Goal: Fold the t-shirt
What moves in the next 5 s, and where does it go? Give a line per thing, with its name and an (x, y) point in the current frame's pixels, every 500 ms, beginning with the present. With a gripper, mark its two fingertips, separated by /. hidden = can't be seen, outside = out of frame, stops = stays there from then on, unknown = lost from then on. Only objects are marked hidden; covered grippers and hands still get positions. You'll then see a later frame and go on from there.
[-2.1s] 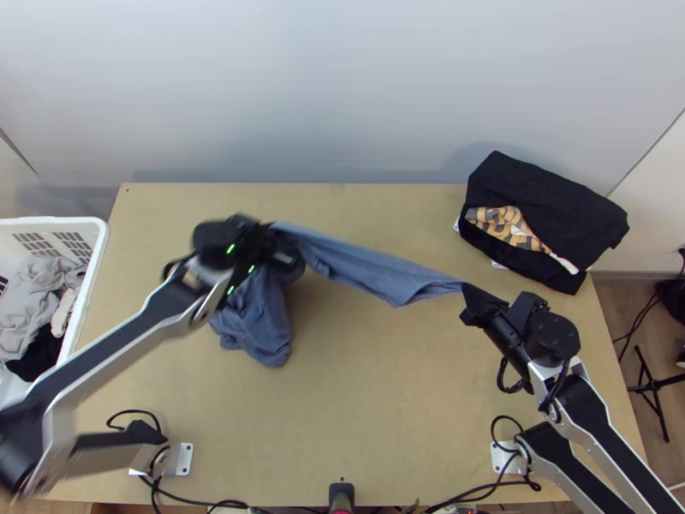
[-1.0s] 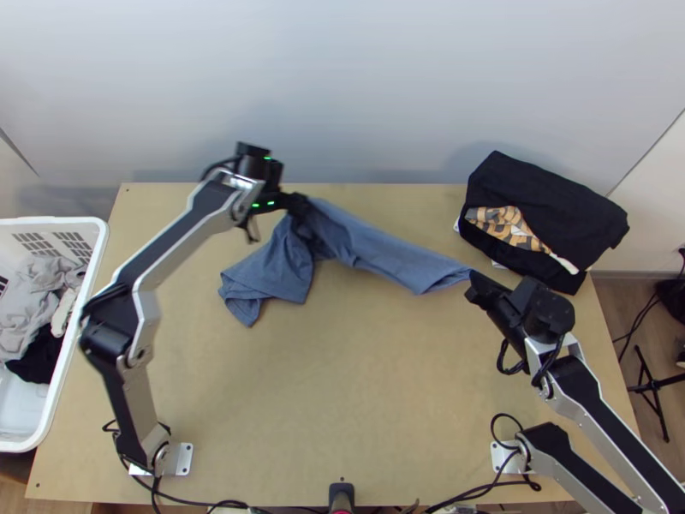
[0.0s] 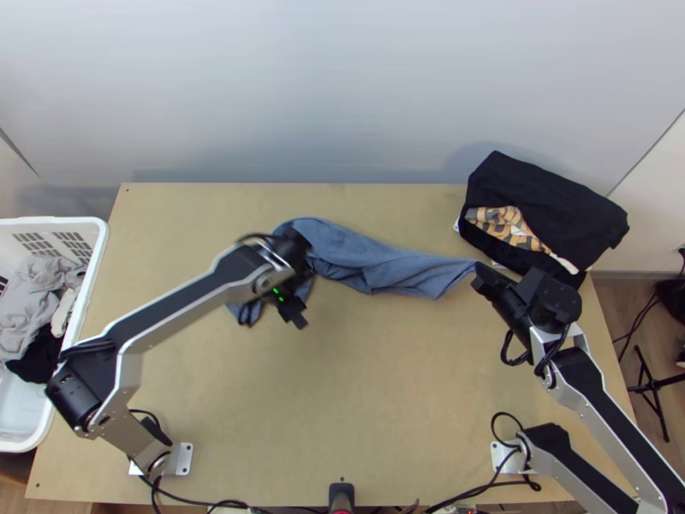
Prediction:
robot's left gripper: (281, 292)/(292, 307) (284, 287)/(300, 308) (292, 285)/(293, 286) (265, 236)/(265, 236) (228, 215)/(228, 215) (210, 210)/(237, 205) (220, 223)/(235, 218) (230, 234)/(243, 229) (237, 247)/(250, 244) (246, 244)/(246, 244) (255, 258)/(255, 258)

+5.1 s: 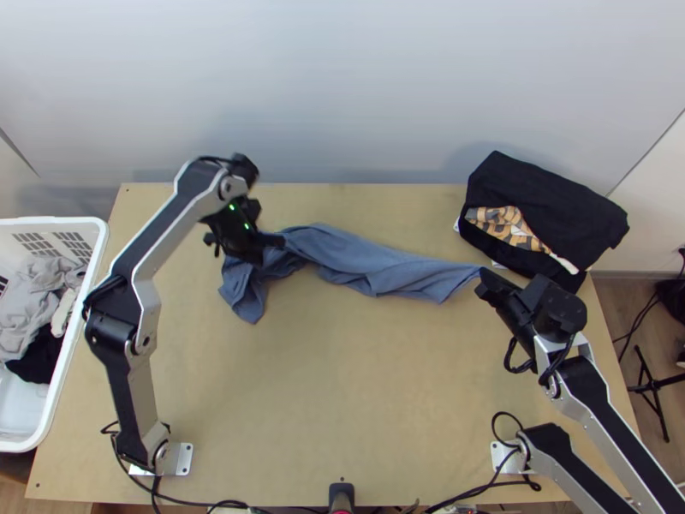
blue t-shirt: (334, 266) (336, 285) (347, 286) (337, 235) (319, 210) (344, 272) (352, 273) (361, 288) (345, 308) stops
robot's left gripper: (260, 270)/(260, 270) (287, 341)/(287, 341) (290, 282)/(290, 282) (176, 141)/(176, 141) (93, 123)/(93, 123) (190, 247)/(190, 247) (211, 239)/(211, 239) (251, 370)/(251, 370) (258, 452)/(258, 452) (270, 402)/(293, 425) (260, 384)/(287, 396)
robot's right gripper: (483, 267)/(483, 267) (484, 264)/(484, 264) (496, 241)/(496, 241) (503, 171)/(503, 171) (524, 132)/(524, 133) (507, 193)/(508, 193) (510, 200)/(510, 200) (512, 197)/(512, 197) (505, 197)/(505, 198) stops

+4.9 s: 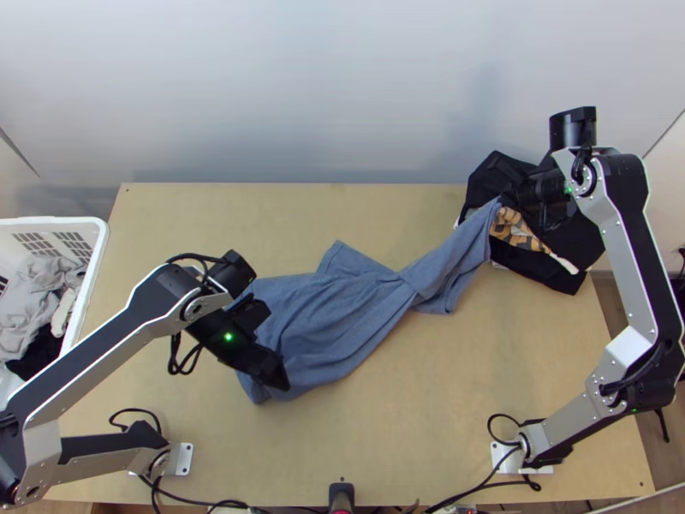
blue t-shirt: (347, 307) (342, 311) (341, 311) (342, 311) (346, 297) (355, 264) (365, 230) (365, 224) (350, 261) (345, 275) (345, 275)
robot's left gripper: (262, 378)/(289, 390) (257, 365)/(288, 377) (230, 319)/(265, 310) (234, 332)/(266, 326) (262, 324)/(262, 324) (230, 232)/(230, 232) (159, 133)/(159, 133) (222, 258)/(222, 258) (240, 366)/(242, 366) (234, 374)/(265, 380) (222, 358)/(257, 363)
robot's right gripper: (500, 199)/(500, 199) (504, 197)/(504, 197) (508, 202)/(509, 202) (511, 199)/(511, 200) (513, 197)/(513, 198) (519, 177)/(519, 177) (565, 98)/(565, 98) (519, 185)/(519, 185) (511, 203)/(511, 203) stops

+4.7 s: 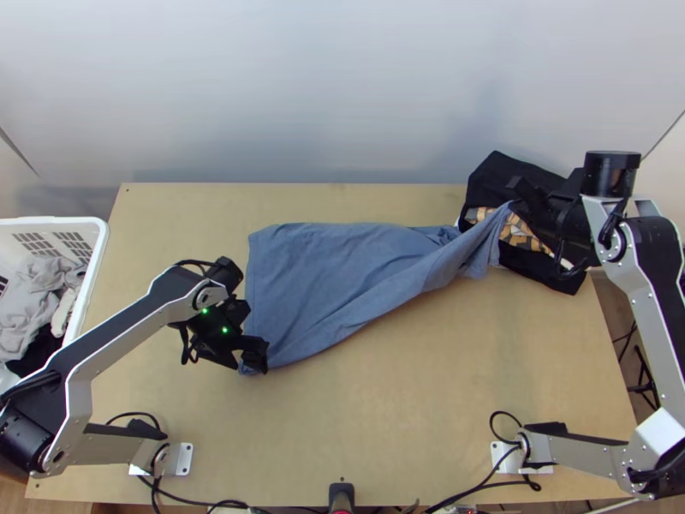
blue t-shirt: (345, 275) (345, 275) (345, 274) (345, 274) (345, 274) (345, 274) (351, 270) (359, 231) (368, 160) (361, 194) (353, 300)
robot's left gripper: (234, 369)/(265, 373) (216, 357)/(251, 366) (206, 365)/(238, 387) (232, 351)/(267, 347) (236, 353)/(269, 340) (247, 357)/(253, 354) (249, 355)/(249, 355) (199, 224)/(199, 224) (83, 109)/(83, 109) outside (10, 207)/(10, 207)
robot's right gripper: (510, 204)/(510, 204) (507, 200)/(507, 200) (507, 199)/(508, 199) (507, 201)/(507, 201) (508, 201)/(508, 201) (510, 201)/(510, 201) (519, 198)/(519, 198) (532, 144)/(532, 144) (613, 38)/(613, 39) outside outside

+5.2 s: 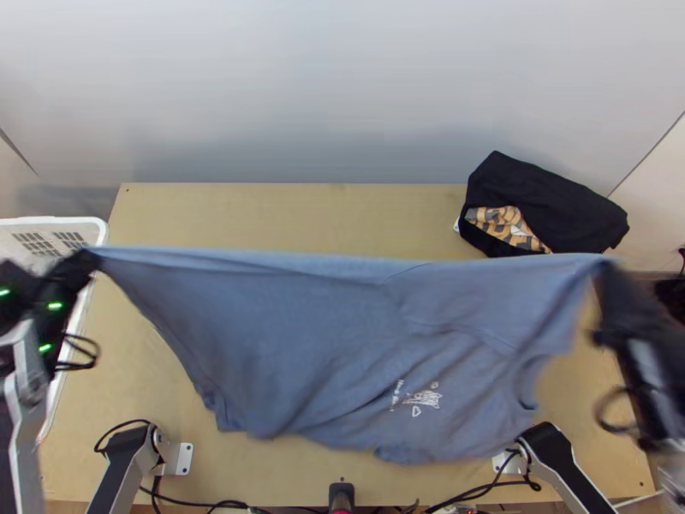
blue t-shirt: (353, 345) (338, 336) (331, 318) (325, 300) stops
robot's left gripper: (81, 250)/(81, 250) (152, 246)/(152, 246) (169, 219)/(169, 219) (167, 230)/(189, 210) (140, 231)/(172, 214) (139, 327)/(175, 329) (144, 363)/(179, 371) (146, 369)/(180, 377) (167, 378)/(200, 392) (200, 384)/(216, 389) (213, 377)/(213, 377)
robot's right gripper: (605, 251)/(605, 251) (485, 224)/(485, 224) (465, 188)/(465, 188) (441, 182)/(464, 202) (469, 225)/(496, 253) (473, 316)/(494, 334) (462, 365)/(478, 376) (447, 363)/(461, 372) (448, 356)/(448, 356) (449, 352)/(449, 352) (452, 349)/(452, 349)

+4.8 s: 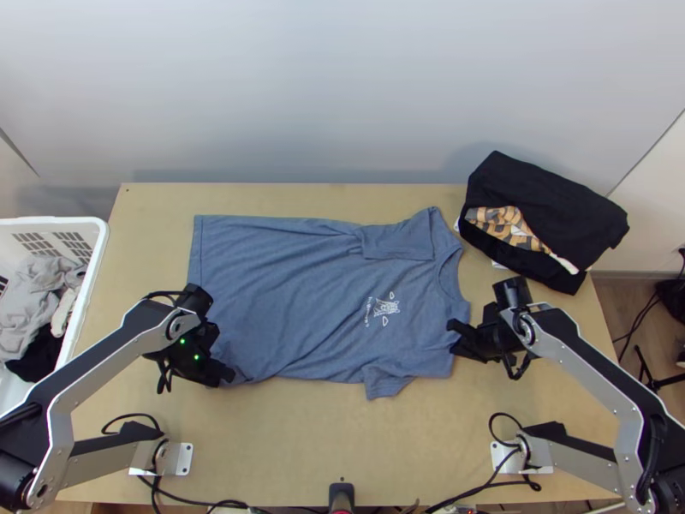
robot's left gripper: (206, 384)/(216, 387) (215, 352)/(215, 352) (213, 321)/(243, 323) (193, 329)/(215, 330) (195, 352)/(203, 351) (198, 365)/(207, 365) (203, 364)/(215, 365) (208, 357)/(220, 358) (213, 379)/(228, 380) (203, 352)/(218, 351) (202, 363)/(209, 362)

